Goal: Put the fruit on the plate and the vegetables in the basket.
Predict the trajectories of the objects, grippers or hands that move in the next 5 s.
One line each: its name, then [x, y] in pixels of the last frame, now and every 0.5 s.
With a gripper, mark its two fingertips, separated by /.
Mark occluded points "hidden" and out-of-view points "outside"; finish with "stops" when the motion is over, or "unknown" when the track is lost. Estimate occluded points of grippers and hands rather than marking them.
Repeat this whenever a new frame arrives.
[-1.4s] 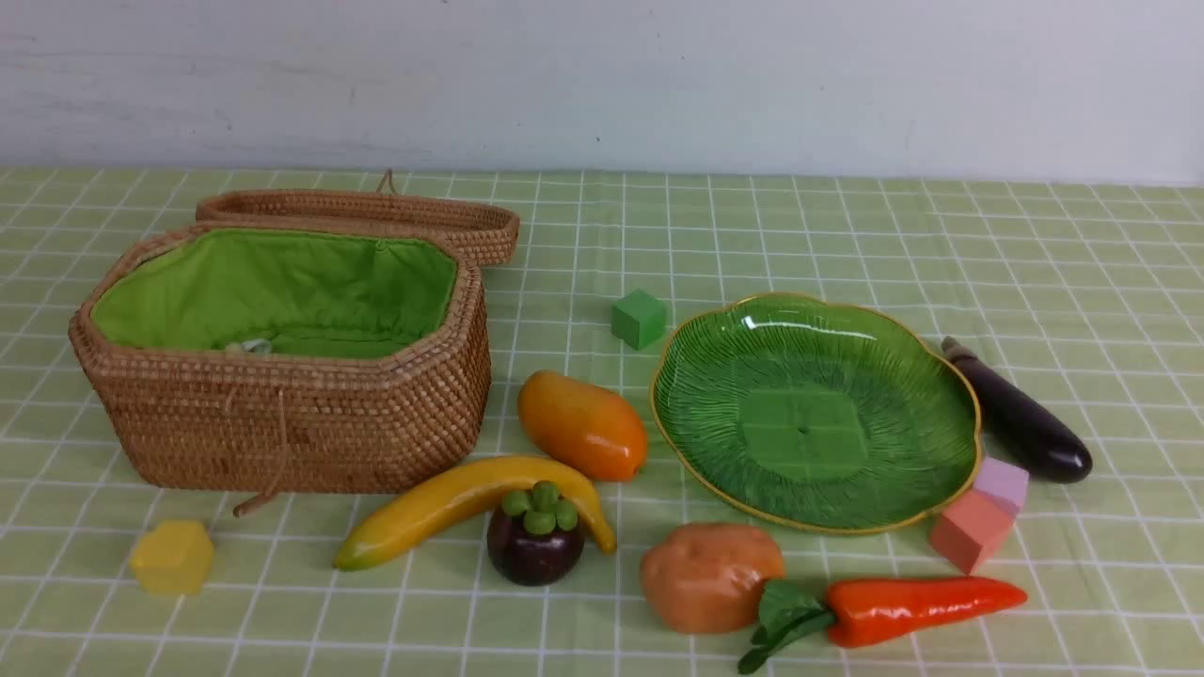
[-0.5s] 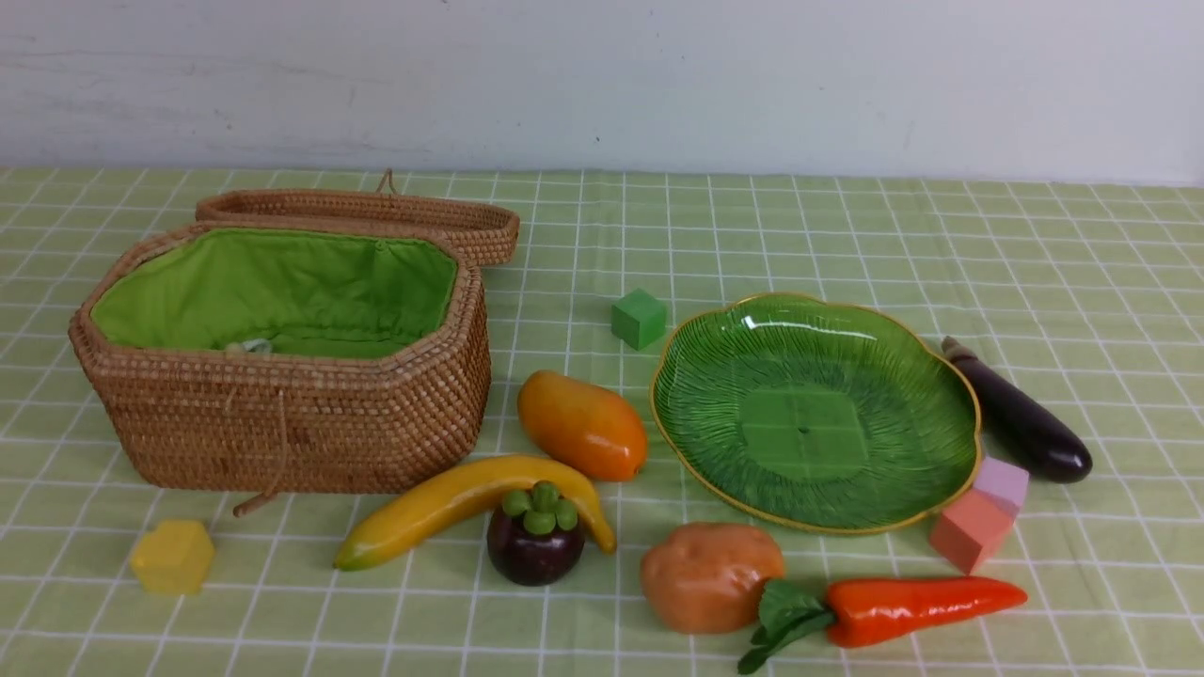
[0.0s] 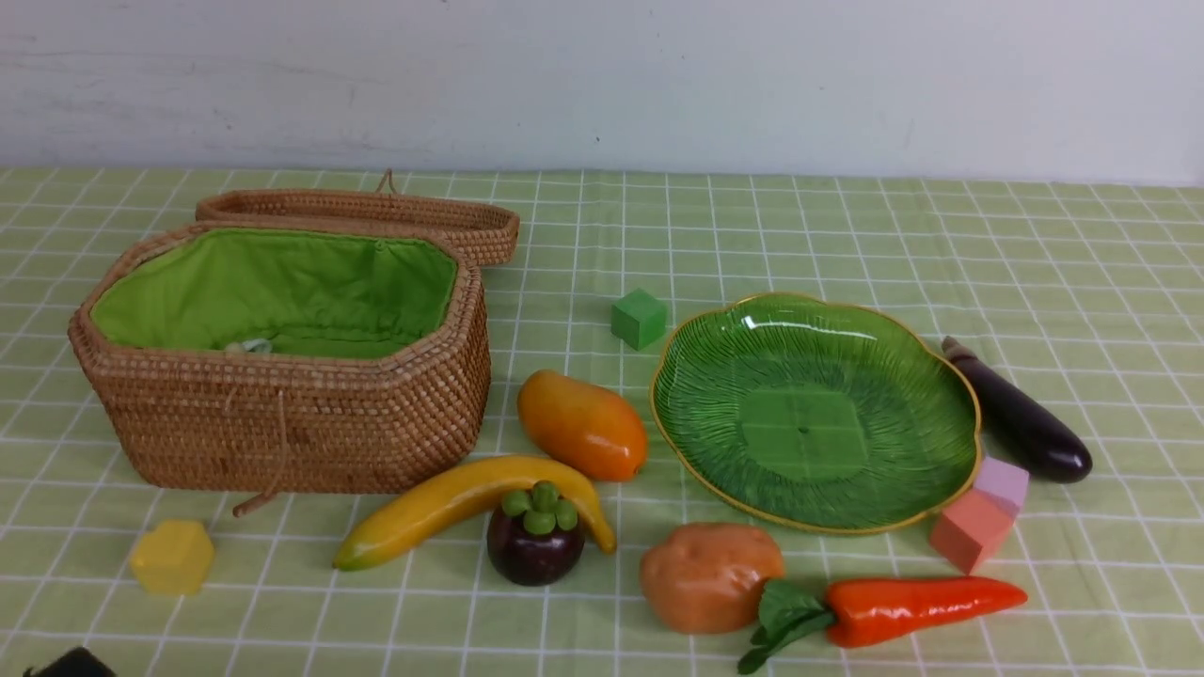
dark purple mangosteen: [536, 536] [536, 536] [536, 536] [536, 536] [536, 536] [536, 536] [536, 536] [536, 536] [536, 538] [574, 508] [794, 376]
robot's left gripper: outside outside [138, 560]/[138, 560] [265, 589]/[265, 589] [343, 565]/[343, 565] [492, 562]/[493, 563] [509, 485]/[563, 553] [516, 493]/[570, 557] [517, 513]/[569, 571] [539, 472]/[597, 536] [765, 349]/[834, 395]

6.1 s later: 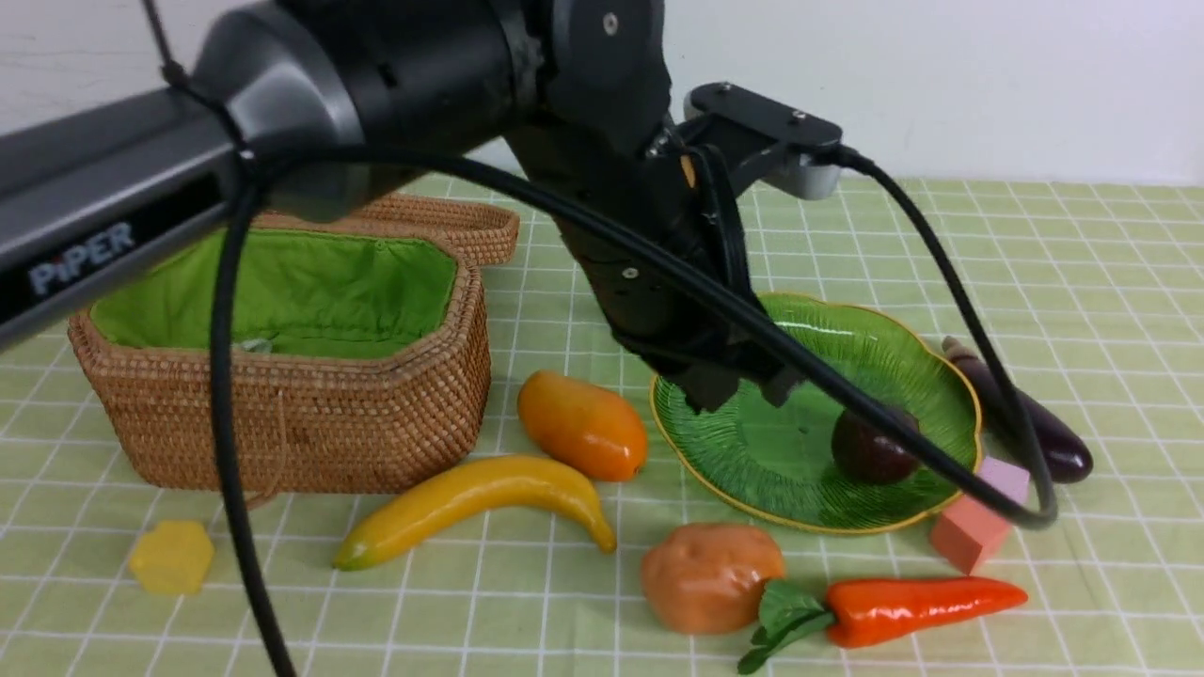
dark purple mangosteen: [875, 444] [877, 423] [879, 402] [880, 393] stops
yellow banana: [476, 496] [476, 496] [476, 496] [471, 502] [457, 517] [468, 535] [551, 497] [715, 372] [753, 380] [774, 386] [779, 387]
robot's left gripper: [714, 399]/[715, 399] [470, 579]/[470, 579] [513, 461]/[545, 526] [512, 447]/[538, 506] [511, 473]/[531, 529] [493, 509]/[511, 555] [543, 468]/[570, 517] [742, 320]/[785, 353] [792, 307]/[852, 344] [776, 284]/[817, 310] [666, 259]/[666, 259]

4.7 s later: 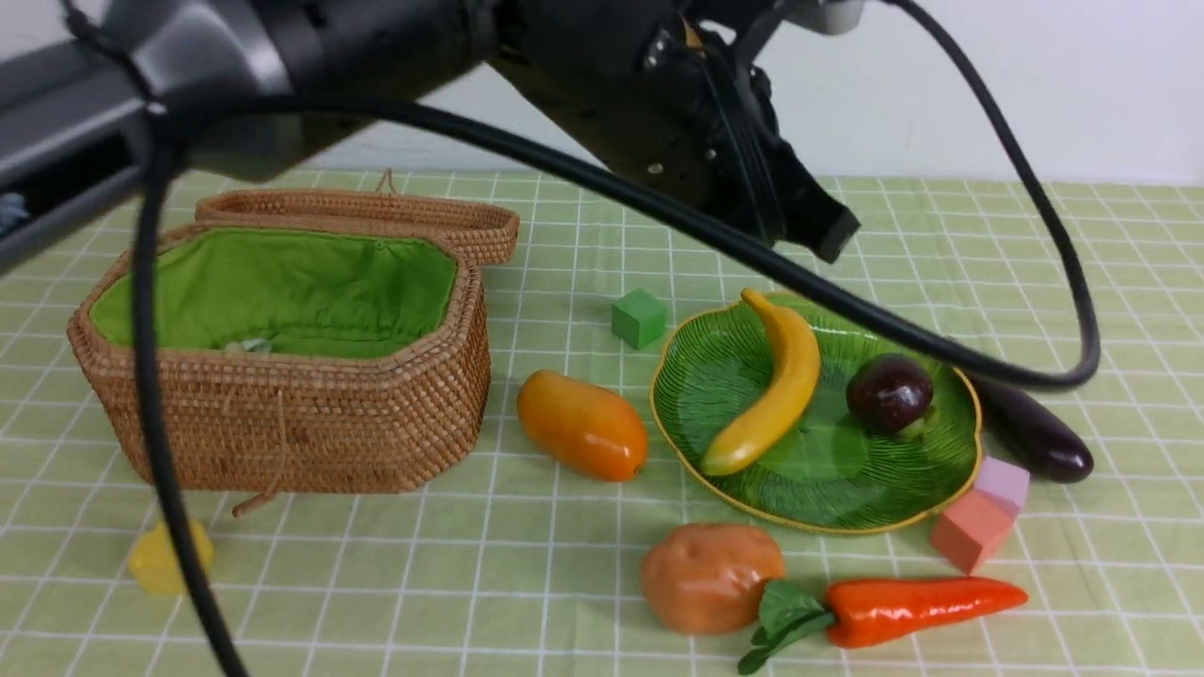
orange mango: [581, 425] [581, 425] [582, 427] [583, 430] [578, 425] [570, 416] [694, 382] [831, 393] [850, 465] [862, 475] [862, 474]
robot's left gripper: [769, 229]/[769, 229] [648, 347]/[648, 347] [588, 384]/[594, 409] [601, 371]/[607, 450] [601, 409]/[611, 475] [573, 404]/[589, 470] [773, 291]/[828, 337] [853, 357]/[905, 413] [854, 335]/[913, 402] [755, 220]/[755, 220] [358, 369]/[358, 369]
robot's right gripper: outside outside outside outside outside outside outside outside outside outside [1026, 510]/[1050, 490]

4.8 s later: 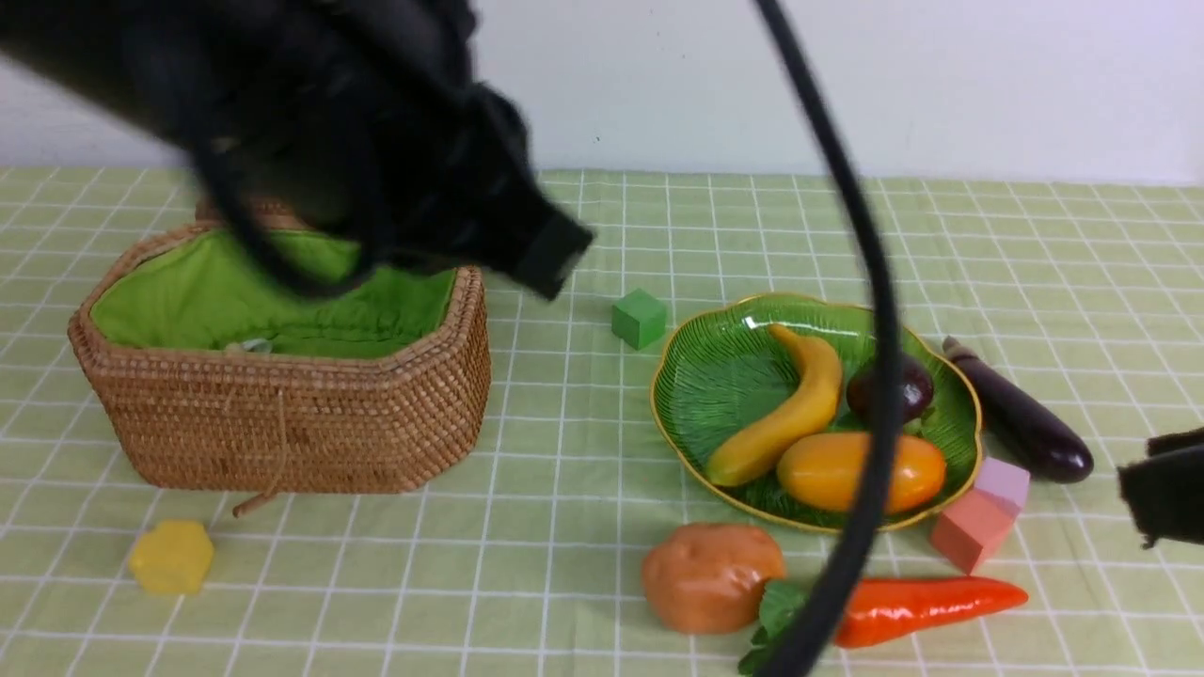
brown potato: [711, 575] [711, 575] [711, 575] [711, 575] [698, 567] [664, 544] [593, 487] [368, 287] [235, 180] [239, 213] [246, 208]
robot's left gripper: [538, 242]/[538, 242] [180, 559]/[180, 559] [99, 577]/[99, 577] [79, 613]/[79, 613] [78, 615]/[78, 615] [64, 639]/[64, 639] [52, 636]/[52, 636] outside outside outside outside
robot's right gripper: [1145, 498]/[1172, 475] [848, 533]/[867, 510] [712, 633]/[709, 553] [712, 610]/[689, 510] [710, 617]/[686, 525] [702, 627]/[681, 532] [580, 535]/[603, 435] [288, 247]/[369, 175] [155, 191]/[241, 135] [199, 253]/[267, 186] [210, 255]/[275, 186]

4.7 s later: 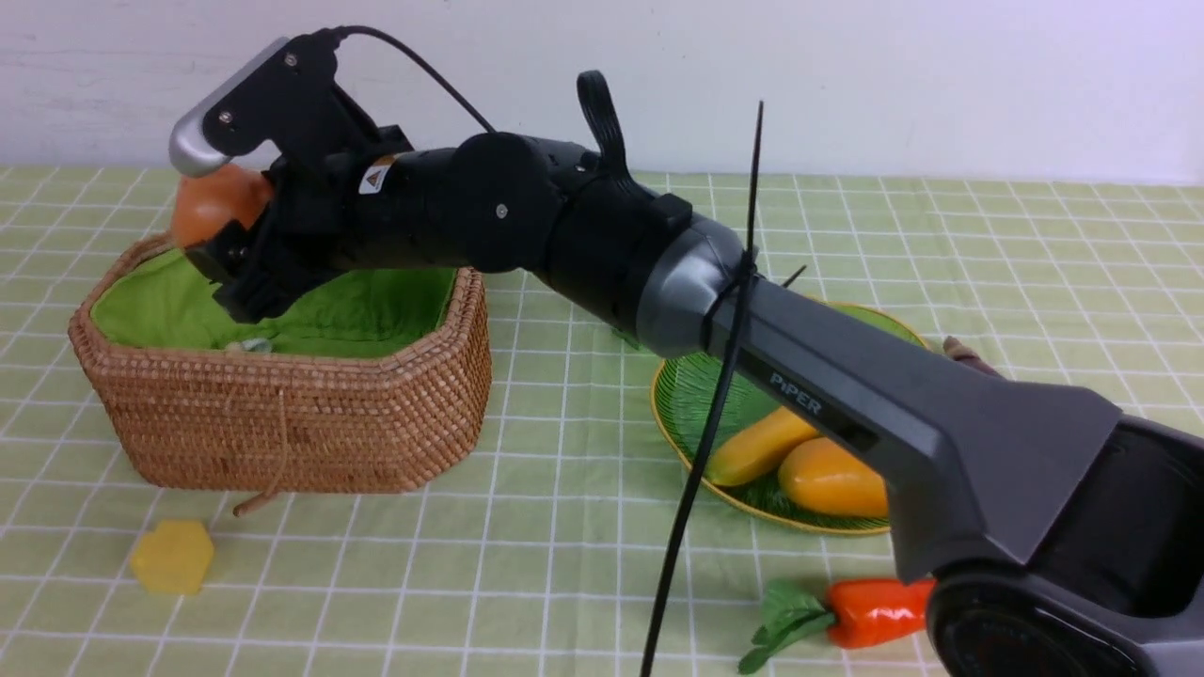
brown potato: [241, 226] [250, 196] [293, 258] [316, 326] [330, 342] [346, 346] stops
orange carrot with green leaves: [888, 611] [888, 611] [888, 611] [888, 611] [888, 611] [888, 611] [888, 611] [888, 615] [883, 630] [773, 580] [550, 425]
robot's left gripper: outside outside outside outside [79, 597]/[81, 599] [121, 670]/[122, 671] outside outside outside outside outside
robot's right gripper: [207, 252]/[273, 185] [214, 209]/[280, 135] [243, 226]/[314, 142] [301, 243]/[366, 190] [504, 217]/[505, 216] [898, 563]/[905, 538] [913, 647]/[929, 561] [897, 652]/[903, 568] [889, 675]/[893, 609] outside/[856, 645] [448, 320]/[489, 278]

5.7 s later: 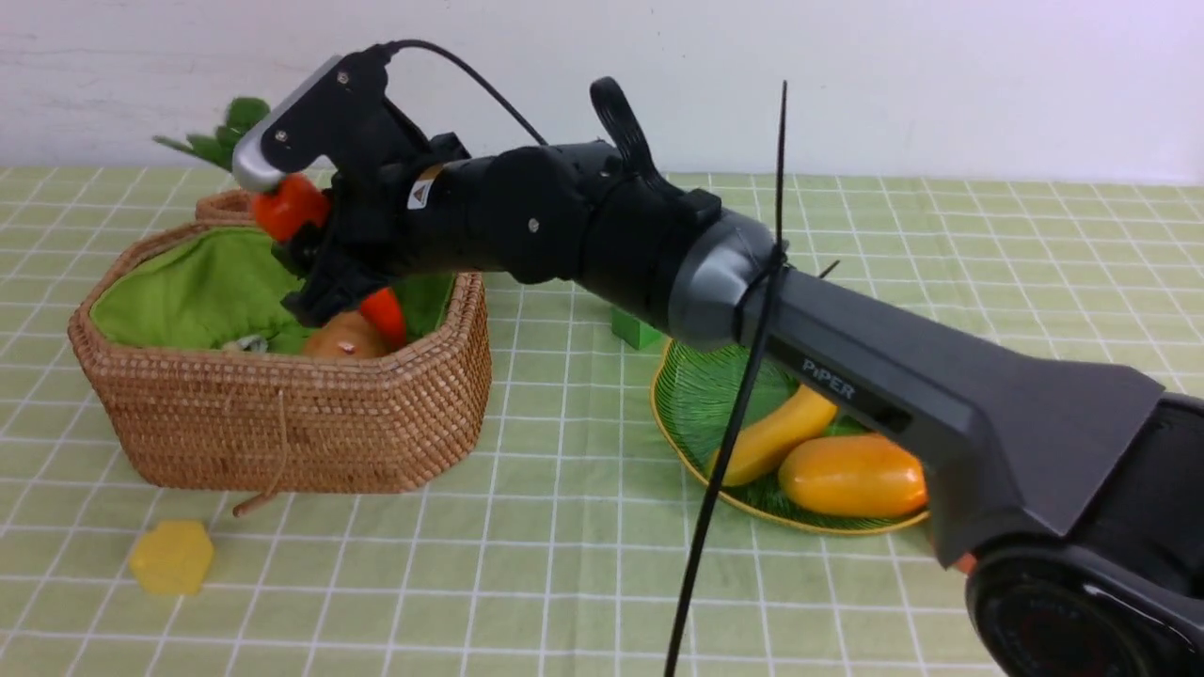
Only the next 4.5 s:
orange carrot with green leaves: [301, 220] [241, 357] [241, 357] [241, 357] [241, 357] [241, 357] [241, 357] [241, 357] [241, 357] hidden
dark purple eggplant: hidden [1021, 414] [1021, 414] [1021, 414] [1022, 414] [1029, 413] [956, 365] [507, 152] [291, 214] [323, 326]
robot's left gripper: outside outside [165, 586]/[166, 589] [188, 623]/[189, 628] [183, 555]/[185, 562] [175, 522]/[178, 530] [135, 520]/[140, 527] outside outside outside
robot's right gripper: [289, 251]/[338, 198] [365, 261]/[415, 203] [792, 113]/[792, 113] [1090, 373]/[1129, 369] [1008, 409]/[1075, 395] [992, 437]/[1042, 426] [1019, 398]/[1071, 392] [509, 166]/[559, 141] [253, 261]/[300, 214] [260, 257]/[322, 176]

